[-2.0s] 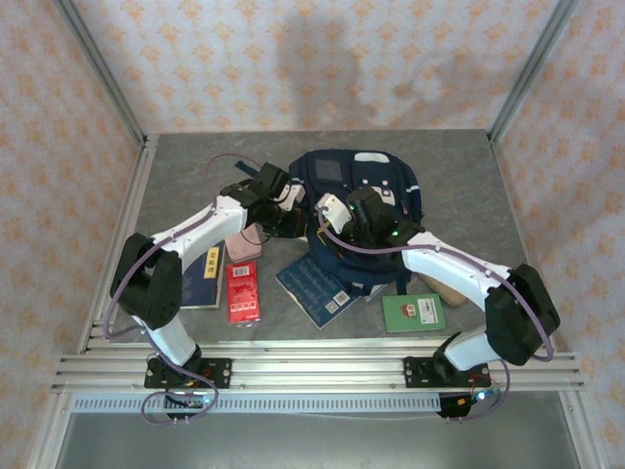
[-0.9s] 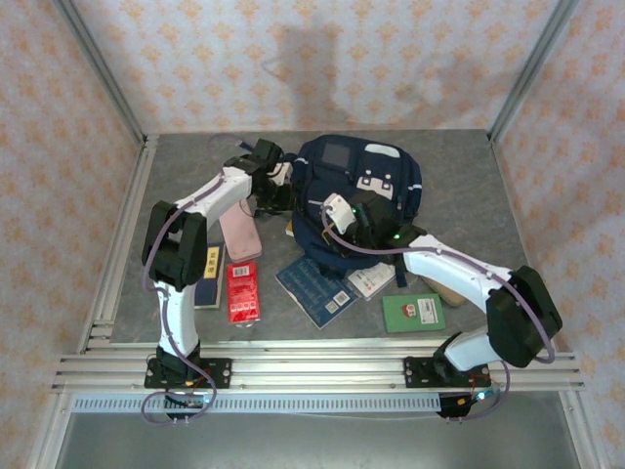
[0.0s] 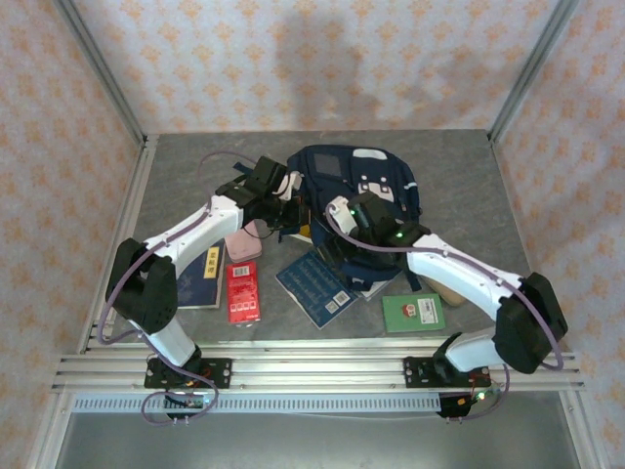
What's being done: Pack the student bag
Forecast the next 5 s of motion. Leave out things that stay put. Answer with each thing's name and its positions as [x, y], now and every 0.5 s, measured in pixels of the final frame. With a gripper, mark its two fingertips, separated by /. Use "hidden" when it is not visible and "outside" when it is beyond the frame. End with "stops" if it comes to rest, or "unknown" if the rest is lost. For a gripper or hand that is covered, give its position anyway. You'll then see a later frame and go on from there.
robot's left gripper: [307, 220]/[308, 220] [301, 222]/[302, 222] [293, 213]/[296, 212] [289, 206]/[299, 205] [267, 190]/[280, 186] [251, 223]/[266, 219] [245, 240]/[260, 237] [239, 247]/[255, 245] stops
robot's right gripper: [324, 246]/[343, 230] [331, 240]/[331, 240] [334, 243]/[334, 242] [335, 243]/[335, 243] [336, 242]/[336, 242] [337, 249]/[338, 249] [332, 254]/[344, 247] [333, 246]/[347, 232] [369, 263]/[377, 238] [359, 262]/[359, 262] [313, 220]/[318, 214]

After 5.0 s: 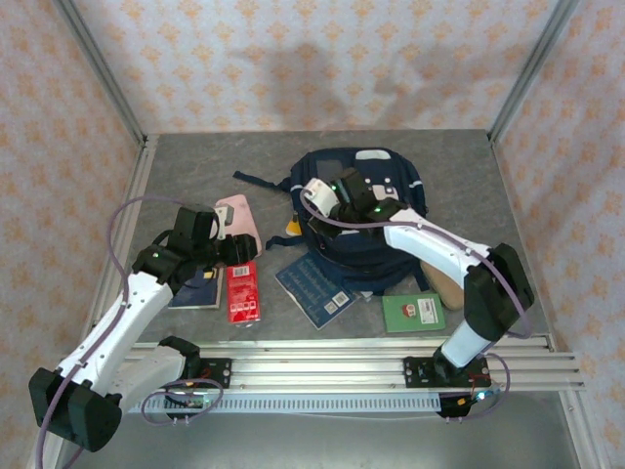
navy blue backpack: [360, 217] [359, 216] [358, 215] [361, 202] [366, 193] [370, 197] stops
tan glasses case: [443, 280] [443, 280] [443, 280] [443, 280] [443, 280] hidden [443, 280] [443, 280] [448, 276] [454, 270] [460, 264]
robot's right gripper: [313, 221]/[318, 215] [362, 243]/[369, 214] [361, 253]/[365, 237] [354, 212]/[354, 212] [365, 164]/[366, 164] [325, 180]/[346, 181] [403, 208]/[441, 213] [415, 259]/[448, 249] [425, 269]/[459, 262] [428, 270]/[448, 269] [444, 258]/[464, 257]

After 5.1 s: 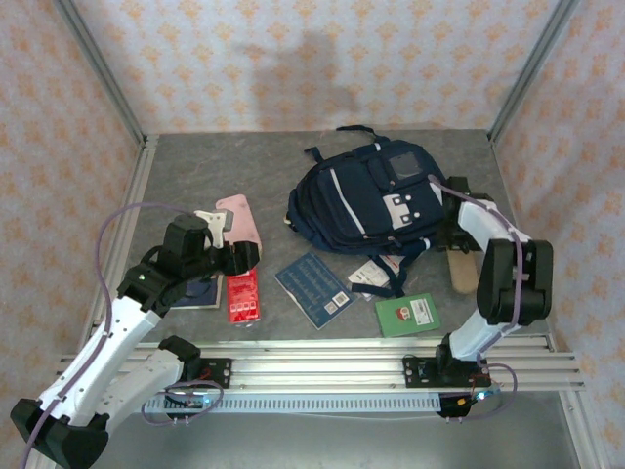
tan glasses case: [461, 263] [413, 220] [363, 204] [329, 212] [318, 217] [314, 220] [310, 223] [292, 220] [265, 214] [263, 226] [269, 225]
robot's left gripper: [240, 250]/[258, 249] [260, 254]/[281, 255] [296, 242]/[322, 253] [299, 229]/[324, 244] [303, 229]/[318, 240] [306, 231]/[313, 237] [301, 231]/[309, 237] [288, 232]/[296, 236] [252, 228]/[262, 230] [251, 238]/[260, 241] [254, 238]/[264, 240]
robot's right gripper: [449, 248]/[470, 248] [428, 190]/[446, 201] [372, 177]/[380, 196] [342, 189]/[348, 208] [329, 197]/[336, 216] [329, 196]/[336, 216] [327, 195]/[335, 215] [330, 188]/[351, 204] [331, 201]/[363, 191] [324, 205]/[349, 192] [339, 203]/[340, 203]

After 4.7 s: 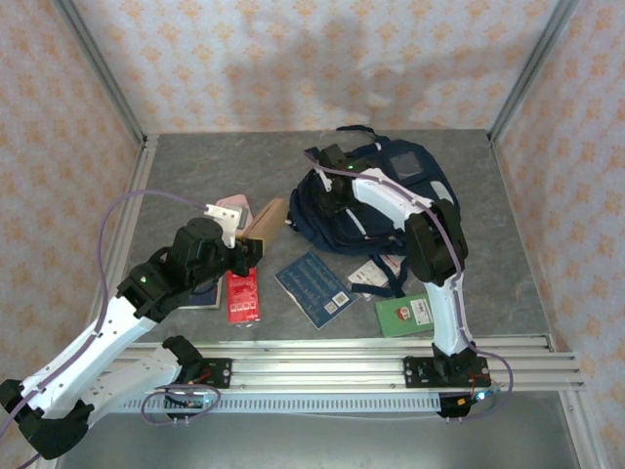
navy blue backpack: [372, 196] [377, 199] [377, 200] [378, 200] [381, 194] [383, 193] [384, 202] stops
robot's left gripper: [250, 238]/[260, 241] [261, 236]/[270, 237] [293, 220]/[301, 219] [341, 201]/[348, 199] [386, 201]/[403, 195] [366, 205]/[391, 198] [312, 208]/[340, 202] [245, 195]/[280, 184] [212, 208]/[245, 196] [218, 220]/[249, 210] [221, 226]/[252, 217]
robot's right gripper: [330, 207]/[341, 202] [347, 199]/[348, 199] [372, 177]/[372, 177] [374, 175]/[374, 175] [376, 165]/[376, 165] [378, 163]/[378, 163] [375, 167]/[375, 167] [350, 178]/[365, 176] [323, 177]/[352, 167] [324, 207]/[358, 200] [321, 222]/[354, 215]

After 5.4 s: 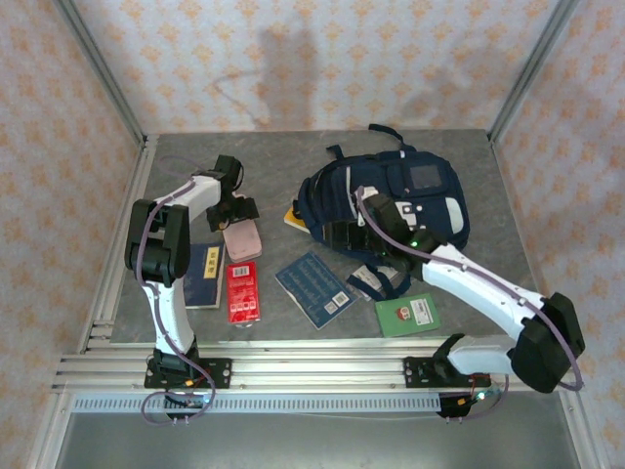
pink pencil case: [239, 228] [246, 210] [284, 212] [290, 227] [295, 240] [298, 238] [309, 225] [319, 213] [327, 195] [331, 183] [331, 182]
robot's left gripper: [225, 226]/[251, 218] [232, 208]/[258, 199] [273, 202]/[302, 206] [285, 210]/[311, 225] [292, 216]/[317, 232] [294, 216]/[319, 232] [296, 214]/[322, 230] [273, 200]/[305, 202] [277, 225]/[298, 204] [293, 198]/[300, 177] [309, 195]/[312, 184]
robot's right gripper: [331, 228]/[364, 222] [327, 218]/[357, 213] [331, 202]/[357, 203] [324, 191]/[339, 200] [308, 200]/[316, 207] [310, 202]/[314, 207] [316, 201]/[319, 206] [341, 190]/[343, 196] [355, 176]/[355, 183] [361, 165]/[358, 172] [362, 164]/[359, 171]

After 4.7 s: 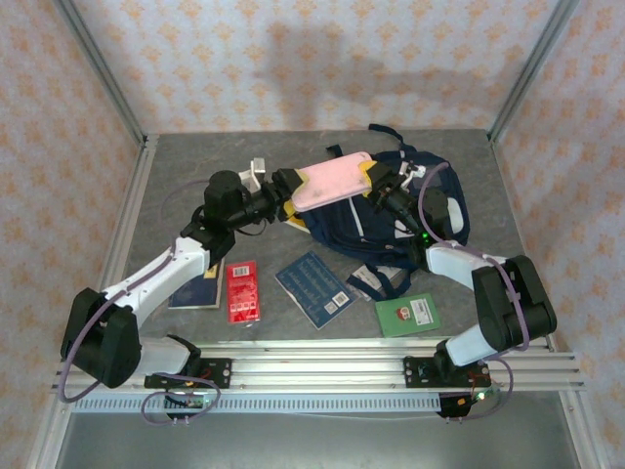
navy blue backpack: [384, 207] [384, 207] [384, 207] [384, 207] [384, 207] [384, 209] [382, 215] [378, 222] [378, 220] [378, 216] [378, 213]
pink pencil case: [331, 182] [330, 182] [320, 186] [286, 200] [268, 212] [266, 214] [268, 211] [286, 207] [309, 207] hidden hidden
robot's left gripper: [303, 195]/[307, 179] [309, 193]/[312, 186] [300, 198]/[303, 191] [266, 207]/[272, 202] [247, 220]/[256, 216] [247, 220]/[255, 216] [248, 219]/[256, 215] [257, 208]/[265, 204] [304, 217]/[311, 213] [333, 204]/[339, 200] [370, 196]/[385, 186]
robot's right gripper: [361, 165]/[359, 172] [362, 165]/[359, 172] [369, 172]/[373, 190] [363, 189]/[386, 197] [334, 200]/[364, 198] [340, 202]/[344, 201] [355, 198]/[356, 198] [369, 196]/[370, 195] [374, 197]/[374, 196] [375, 189]/[375, 188] [371, 179]/[372, 179]

